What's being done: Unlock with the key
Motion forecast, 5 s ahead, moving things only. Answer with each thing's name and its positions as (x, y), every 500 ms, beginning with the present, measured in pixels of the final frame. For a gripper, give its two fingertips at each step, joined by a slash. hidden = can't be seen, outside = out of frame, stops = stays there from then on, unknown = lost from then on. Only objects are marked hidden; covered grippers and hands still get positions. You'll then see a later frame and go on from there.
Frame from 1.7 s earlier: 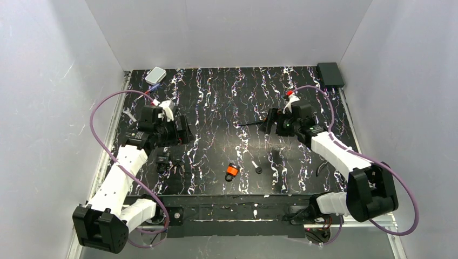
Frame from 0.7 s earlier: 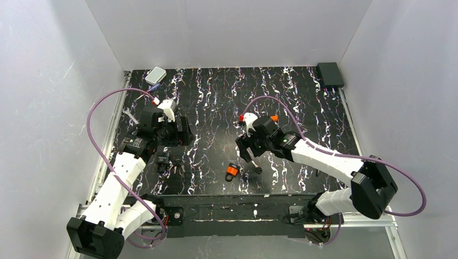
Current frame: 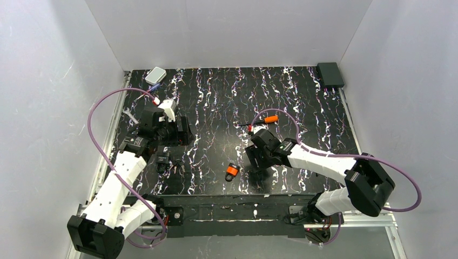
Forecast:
robot's left gripper: (178, 136)/(194, 137) (177, 136)/(194, 137) (177, 136)/(194, 137) (181, 135)/(197, 136) (190, 135)/(204, 138) (200, 136)/(209, 137) (219, 142)/(225, 142) (224, 144)/(227, 143) (228, 145)/(228, 145) (227, 150)/(227, 150) (231, 149)/(231, 149)
robot's right gripper: (252, 168)/(266, 163) (254, 172)/(264, 168) (256, 170)/(261, 167) (254, 168)/(260, 166) (246, 162)/(251, 160) (234, 152)/(238, 150) (228, 155)/(232, 153) (228, 156)/(233, 153) (229, 157)/(234, 154) (230, 163)/(242, 148) (235, 171)/(242, 150)

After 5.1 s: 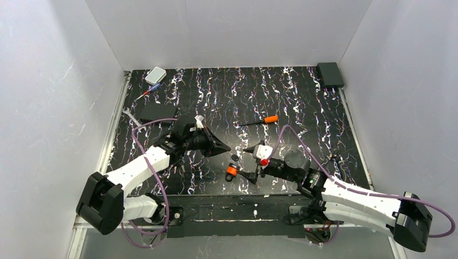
key with black head: (234, 156) (234, 155) (234, 156) (233, 155) (236, 154) (239, 152) (241, 153) (241, 154) (245, 153) (250, 152) (255, 152)
robot's left gripper: (230, 149)/(230, 149) (231, 147)/(231, 147) (230, 149)/(230, 149) (229, 150)/(229, 150) (229, 149)/(229, 149) (223, 159)/(231, 145) (187, 163)/(201, 149) (159, 168)/(173, 152) (159, 166)/(170, 151) (161, 158)/(166, 152) (173, 142)/(180, 139)
robot's right gripper: (236, 171)/(243, 150) (231, 167)/(237, 151) (233, 158)/(237, 148) (232, 158)/(235, 150) (231, 155)/(232, 151) (235, 151)/(235, 150) (240, 150)/(241, 150) (241, 155)/(241, 155) (243, 155)/(244, 155) (251, 155)/(251, 154) (253, 154)/(253, 154)

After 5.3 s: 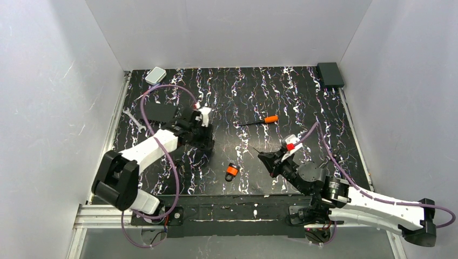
key with black head: (258, 152) (263, 153) (262, 154) (263, 155) (267, 154) (267, 154) (260, 156) (251, 157) (249, 157) (238, 159) (228, 161)
black padlock: hidden (217, 155) (216, 153) (215, 153) (215, 153) (214, 153) (209, 145) hidden hidden hidden (192, 139)
robot's left gripper: (205, 142)/(212, 145) (216, 150)/(222, 157) (209, 130)/(224, 144) (193, 151)/(212, 145) (202, 160)/(219, 150) (206, 161)/(221, 152) (209, 157)/(217, 153) (186, 137)/(196, 138) (167, 131)/(175, 134) (165, 122)/(172, 126) (177, 133)/(186, 134)
robot's right gripper: (260, 154)/(260, 154) (266, 156)/(266, 156) (265, 157)/(265, 157) (263, 157)/(263, 156) (264, 157)/(264, 157) (269, 157)/(269, 157) (268, 157)/(269, 157) (255, 160)/(256, 160) (252, 161)/(253, 160) (249, 161)/(249, 161) (235, 164)/(235, 164)

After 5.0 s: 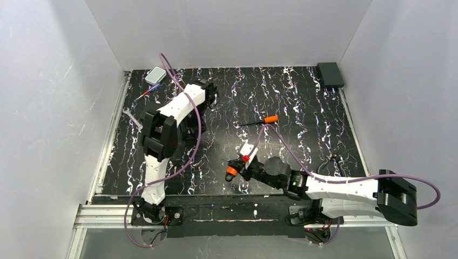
black padlock: (191, 139) (199, 146) (203, 149) stops
robot's left gripper: (184, 141)/(194, 140) (194, 147)/(204, 145) (197, 153)/(206, 151) (197, 155)/(206, 152) stops
robot's right gripper: (229, 162)/(229, 162) (221, 157)/(221, 156) (210, 154)/(210, 154) (208, 157)/(208, 157) stops

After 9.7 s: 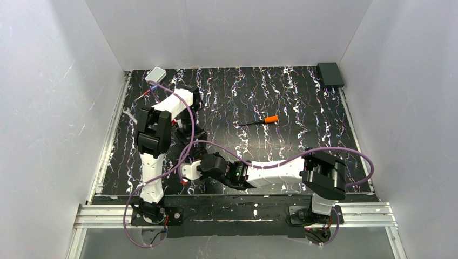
black padlock: (199, 148) (200, 147) (200, 146) (200, 145) (200, 145) (201, 145) (204, 145) (207, 146) (210, 146) (212, 144) (214, 143)
robot's left gripper: (195, 157)/(204, 153) (196, 156)/(205, 152) (197, 154)/(206, 150) (197, 151)/(206, 147) (196, 153)/(206, 148) (200, 154)/(209, 149) (201, 153)/(210, 148) (198, 154)/(208, 150) (205, 153)/(215, 149) (207, 149)/(217, 146) (210, 148)/(220, 144)
robot's right gripper: (204, 156)/(204, 156) (204, 155)/(204, 155) (205, 152)/(205, 152) (204, 150)/(204, 149) (204, 152)/(203, 149) (207, 157)/(210, 141) (211, 171)/(220, 149) (223, 134)/(236, 135) (210, 139)/(217, 146) (214, 141)/(221, 148) (211, 144)/(218, 150)

